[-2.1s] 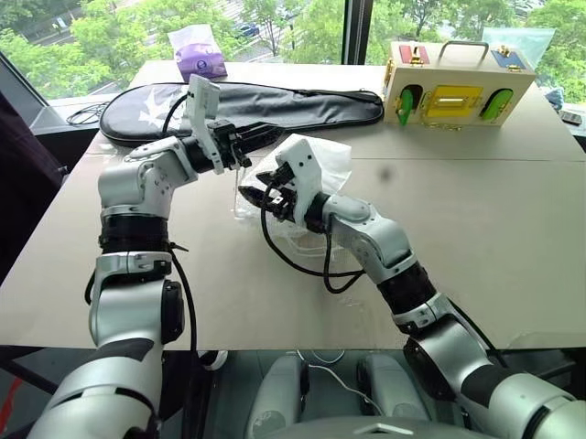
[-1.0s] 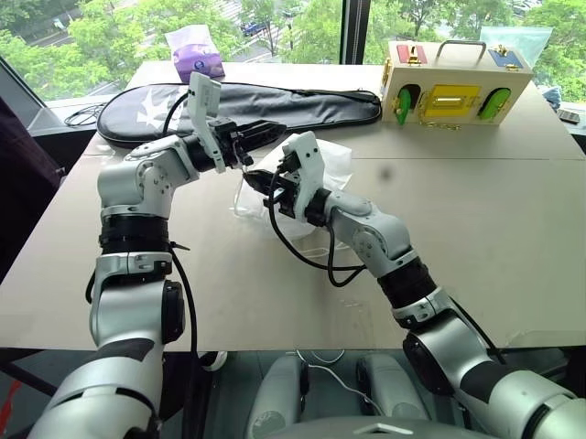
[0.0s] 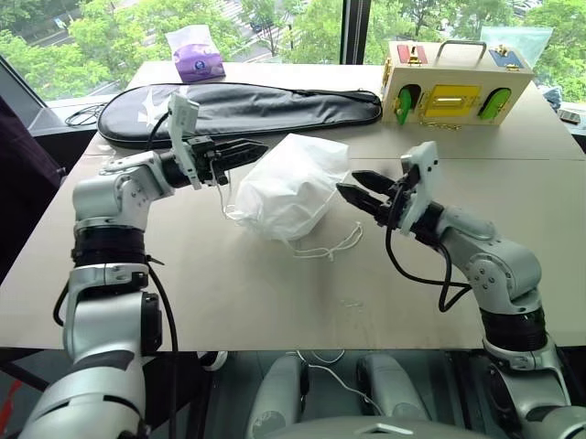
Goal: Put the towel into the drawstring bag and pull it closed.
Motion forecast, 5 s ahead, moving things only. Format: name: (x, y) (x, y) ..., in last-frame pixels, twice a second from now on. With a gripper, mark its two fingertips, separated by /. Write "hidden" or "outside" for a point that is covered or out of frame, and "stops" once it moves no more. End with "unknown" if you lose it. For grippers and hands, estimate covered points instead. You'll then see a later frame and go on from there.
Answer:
white drawstring bag: (292, 187) (286, 186) (279, 186) (291, 197) (419, 212) (432, 214) (439, 213) stops
left gripper: (266, 145)/(268, 147) (217, 150)/(220, 157) (223, 181)/(227, 189) (262, 195)/(268, 200) (398, 180)/(407, 184) (338, 179)/(345, 185) (301, 186)/(307, 196) (292, 180)/(301, 192) (277, 171)/(289, 179) (269, 174)/(274, 177) (263, 175)/(267, 178)
right gripper: (352, 173)/(336, 185) (387, 167)/(369, 175) (357, 158)/(340, 168) (384, 161)/(364, 170) (438, 137)/(417, 143) (415, 200)/(398, 206) (412, 210)/(401, 213) stops

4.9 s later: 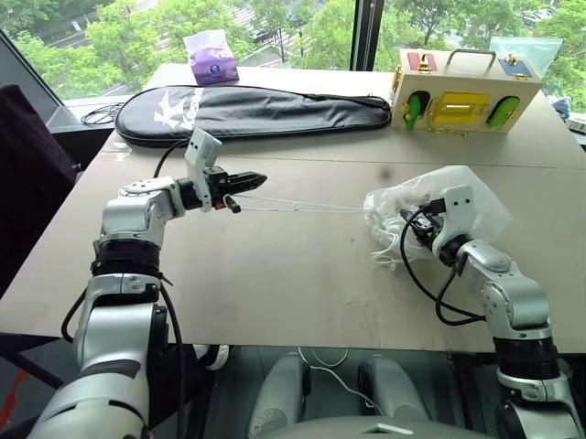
white drawstring bag: (438, 212) (437, 212) (435, 211) (425, 210) (418, 207) (414, 206) stops
left gripper: (264, 176)/(267, 177) (261, 175)/(266, 179) (259, 172)/(262, 175) (272, 166)/(275, 168) (289, 145)/(292, 147) (294, 137)/(296, 139) (292, 143)/(296, 145) (288, 148)/(291, 150) (286, 141)/(289, 143) (284, 134)/(287, 136) (283, 128)/(285, 130)
right gripper: (409, 209)/(400, 211) (408, 209)/(400, 211) (407, 209)/(399, 211) (363, 165)/(337, 187) (280, 173)/(253, 200) (253, 183)/(245, 192) (261, 172)/(255, 179) (291, 187)/(288, 190) (286, 187)/(281, 193) (281, 187)/(274, 195) (275, 190)/(272, 193)

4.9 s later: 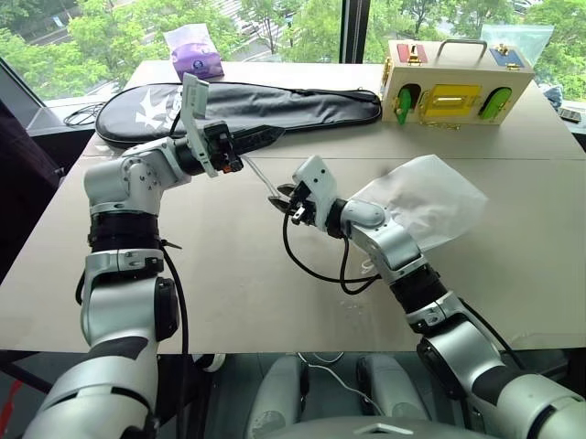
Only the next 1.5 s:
white drawstring bag: (413, 206) (412, 209) (410, 213) (408, 218)
left gripper: (283, 128)/(285, 130) (273, 138)/(278, 141) (260, 150)/(269, 156) (247, 163)/(260, 170)
right gripper: (277, 187)/(268, 198) (290, 194)/(285, 202) (309, 198)/(301, 214) (328, 202)/(317, 225)

